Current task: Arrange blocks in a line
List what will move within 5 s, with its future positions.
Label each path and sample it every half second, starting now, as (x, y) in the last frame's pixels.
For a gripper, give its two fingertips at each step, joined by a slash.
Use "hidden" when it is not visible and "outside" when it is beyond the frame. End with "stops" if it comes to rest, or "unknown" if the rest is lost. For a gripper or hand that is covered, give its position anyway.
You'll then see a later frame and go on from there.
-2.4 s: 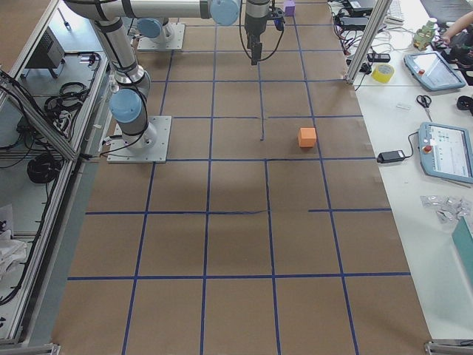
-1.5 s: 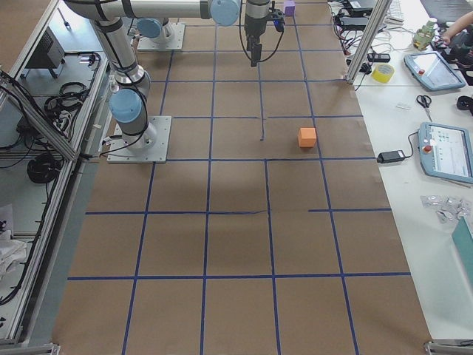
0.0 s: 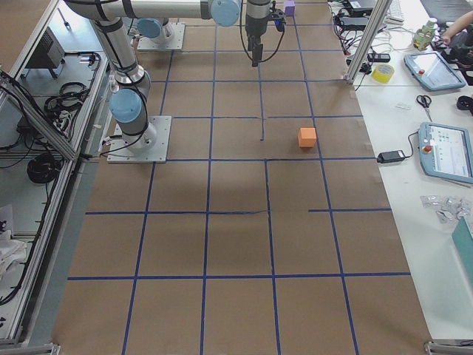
orange block: (307, 138) (307, 138) (307, 138) (307, 138) (307, 138) (307, 138) (307, 138) (308, 137) (308, 127) (309, 118) (310, 108)
robot's right gripper: (251, 52)/(255, 67) (252, 54)/(256, 69) (261, 68)/(264, 84) (285, 91)/(289, 107) (298, 113)/(304, 128) (304, 123)/(310, 138) (307, 126)/(313, 141) (306, 128)/(312, 143) (305, 131)/(310, 145) (309, 129)/(312, 138) (309, 104)/(310, 112)

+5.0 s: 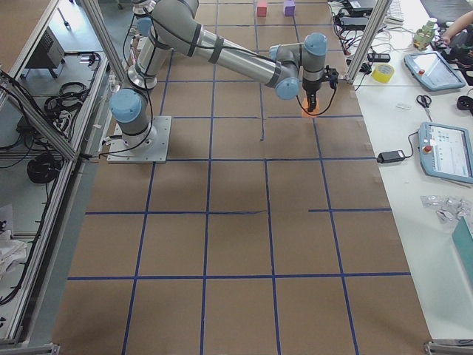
orange block: (310, 108) (300, 79) (296, 72) (293, 69) (292, 70) stops
robot's left gripper: outside outside outside outside outside outside outside outside outside/(269, 6) (280, 31)/(279, 39) (284, 49)/(285, 58)
robot's right gripper: (310, 104)/(311, 113) (300, 76)/(300, 83) (294, 67)/(296, 74) (292, 66)/(294, 72) (290, 67)/(292, 73) (289, 65)/(292, 75) (291, 57)/(294, 69) (292, 45)/(295, 58) (280, 49)/(285, 64) (275, 56)/(279, 71) (270, 50)/(272, 65)

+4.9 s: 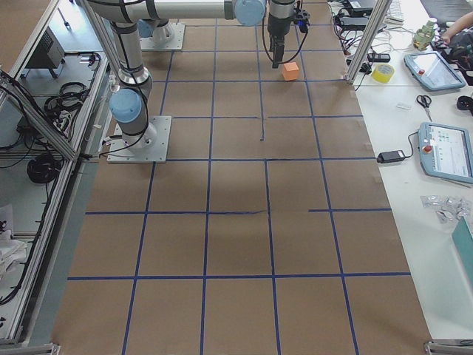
orange block: (290, 72) (290, 72) (293, 63) (297, 53) (296, 40) (290, 24) (285, 7) hidden hidden hidden hidden
robot's left gripper: (282, 46)/(282, 55) (287, 58)/(289, 68) (287, 66)/(288, 75) (292, 66)/(292, 72) (295, 31)/(296, 36) (289, 4)/(289, 8) outside/(281, 0) outside/(277, 2) (275, 0)/(274, 4) (275, 4)/(275, 7) (273, 8)/(273, 11)
robot's right gripper: (272, 53)/(275, 68) (259, 45)/(262, 60) (251, 47)/(254, 62) stops

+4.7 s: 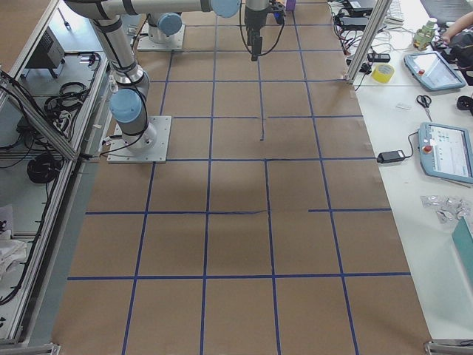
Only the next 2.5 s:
robot's left gripper: (274, 7)/(274, 10) (273, 8)/(272, 12) (273, 6)/(271, 11) outside/(270, 3) outside outside/(268, 5)

